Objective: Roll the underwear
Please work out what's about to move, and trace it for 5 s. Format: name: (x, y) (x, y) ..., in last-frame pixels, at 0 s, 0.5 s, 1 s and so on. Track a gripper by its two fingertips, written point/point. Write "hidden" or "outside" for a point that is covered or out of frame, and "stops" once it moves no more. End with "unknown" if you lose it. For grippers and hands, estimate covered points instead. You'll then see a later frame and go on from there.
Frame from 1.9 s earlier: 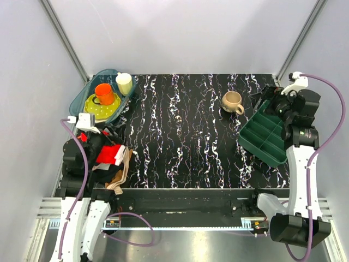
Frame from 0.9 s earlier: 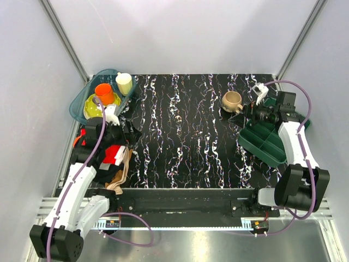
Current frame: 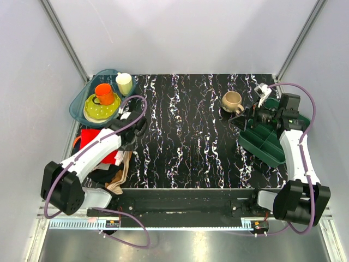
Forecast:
red underwear with white trim: (101, 146) (102, 147) (150, 146) (192, 138) (194, 132) (189, 131) (183, 137) (183, 145) (184, 139) stops
left gripper: (123, 151)/(134, 150) (123, 146)/(130, 146) (152, 126)/(156, 126) (182, 113)/(185, 112) (179, 109)/(182, 108) (168, 112)/(171, 111) (159, 122)/(162, 121) (152, 134)/(156, 132) (140, 132)/(147, 128) (133, 141)/(141, 130) (132, 141)/(139, 129)
right gripper: (228, 121)/(244, 130) (228, 121)/(244, 131) (228, 122)/(244, 132) (228, 124)/(244, 134) (208, 144)/(223, 149) (192, 161)/(205, 163) (193, 158)/(201, 159) (187, 122)/(192, 124) (188, 115)/(195, 120) (182, 167)/(196, 164) (175, 168)/(182, 166)

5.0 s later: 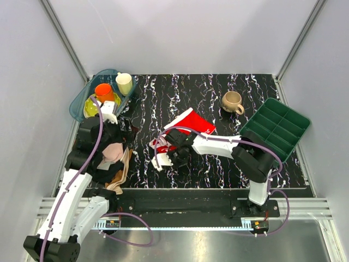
red underwear with white trim: (184, 139) (189, 148) (190, 154) (190, 154) (190, 154) (190, 154) (190, 151) (192, 123) (192, 121) (190, 121) (187, 140)
left gripper: (131, 141)/(139, 129) (138, 144)/(149, 134) (165, 123)/(175, 122) (176, 120)/(182, 122) (177, 120)/(182, 123) (178, 122)/(182, 124) (178, 120)/(181, 122) (170, 97)/(173, 97) (170, 96)/(174, 95) (178, 103)/(181, 101) (171, 110)/(173, 107)
right gripper: (174, 168)/(181, 166) (198, 179)/(205, 177) (210, 159)/(223, 161) (207, 123)/(216, 124) (209, 128)/(215, 126) (209, 128)/(215, 127) (210, 123)/(214, 121) (207, 97)/(212, 97) (208, 103)/(211, 103) (210, 107)/(213, 109) (214, 108)/(217, 111)

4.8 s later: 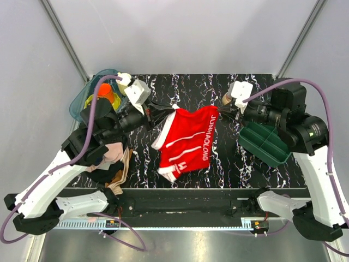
red underwear with white trim: (187, 142) (189, 137) (191, 129) (192, 133) (194, 139) (197, 142) (199, 144) (198, 145) (197, 145) (196, 147) (195, 147)
left gripper: (173, 111)/(174, 109) (168, 106)/(171, 104) (167, 100)/(170, 98) (172, 116)/(175, 115) (176, 134)/(179, 132) (179, 144)/(183, 143) (178, 154)/(184, 151) (177, 146)/(184, 143) (175, 139)/(182, 138) (171, 143)/(178, 141) (169, 151)/(175, 146)
right gripper: (217, 109)/(219, 112) (208, 105)/(211, 108) (203, 99)/(208, 101) (206, 109)/(211, 111) (211, 126)/(216, 128) (214, 137)/(219, 139) (217, 146)/(222, 149) (215, 141)/(223, 143) (212, 142)/(220, 143) (213, 151)/(220, 152) (216, 154)/(223, 156)

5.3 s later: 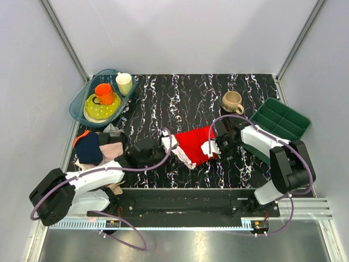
red underwear with white trim: (195, 147) (196, 148) (201, 151) (202, 153) (203, 152) (202, 149) (202, 145) stops
left gripper: (170, 157)/(173, 151) (182, 166)/(183, 158) (193, 170)/(194, 163) (195, 169)/(196, 164) (185, 161)/(188, 158) (184, 149)/(190, 148) (183, 142)/(188, 141) (175, 144)/(182, 142) (166, 159)/(175, 155) (160, 165)/(170, 158) (155, 170)/(165, 161)
right gripper: (217, 155)/(225, 158) (217, 156)/(224, 159) (218, 165)/(226, 165) (219, 166)/(226, 165) (216, 158)/(222, 157) (215, 147)/(221, 146) (215, 141)/(221, 142) (214, 134)/(222, 137) (212, 130)/(220, 133) (204, 136)/(212, 135) (195, 141)/(203, 137)

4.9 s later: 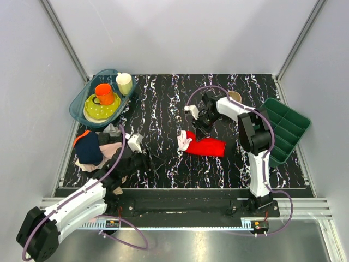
red underwear with white trim: (202, 145) (187, 146) (180, 145) (180, 146) (182, 146) (183, 147) (185, 148) (190, 150) stops
left gripper: (154, 171)/(165, 162) (157, 167)/(168, 158) (161, 153)/(168, 146) (162, 159)/(170, 151) (161, 170)/(172, 161) (160, 182)/(174, 171) (162, 192)/(177, 180) (178, 189)/(184, 179) (193, 173)/(191, 164) (196, 167)/(192, 159) (194, 161)/(193, 154)
right gripper: (197, 141)/(204, 137) (184, 140)/(192, 137) (183, 130)/(192, 130) (185, 135)/(193, 135) (186, 145)/(195, 145) (188, 154)/(196, 154) (190, 162)/(198, 161) (193, 157)/(204, 155) (194, 156)/(206, 154) (194, 153)/(205, 153) (206, 154)/(218, 151)

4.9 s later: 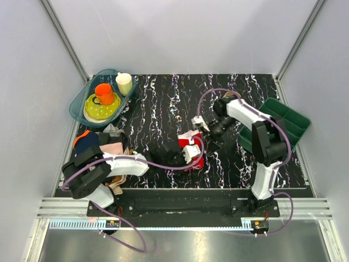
red underwear with white trim: (191, 150) (193, 147) (194, 145) (192, 144) (196, 154) (201, 159) (203, 160) (204, 159) (207, 153) stops
left gripper: (195, 162)/(193, 154) (190, 156)/(192, 152) (186, 152)/(191, 150) (175, 149)/(182, 147) (170, 172)/(182, 166) (183, 178)/(191, 173) (188, 175)/(195, 170) (193, 172)/(197, 167) (195, 162)/(199, 161) stops
right gripper: (208, 152)/(220, 147) (202, 160)/(211, 161) (195, 163)/(202, 167) (193, 158)/(200, 161) (199, 165)/(208, 161) (206, 168)/(217, 161) (209, 165)/(221, 159) (214, 160)/(226, 156) (215, 165)/(222, 170) (211, 165)/(217, 172) (209, 163)/(215, 169)

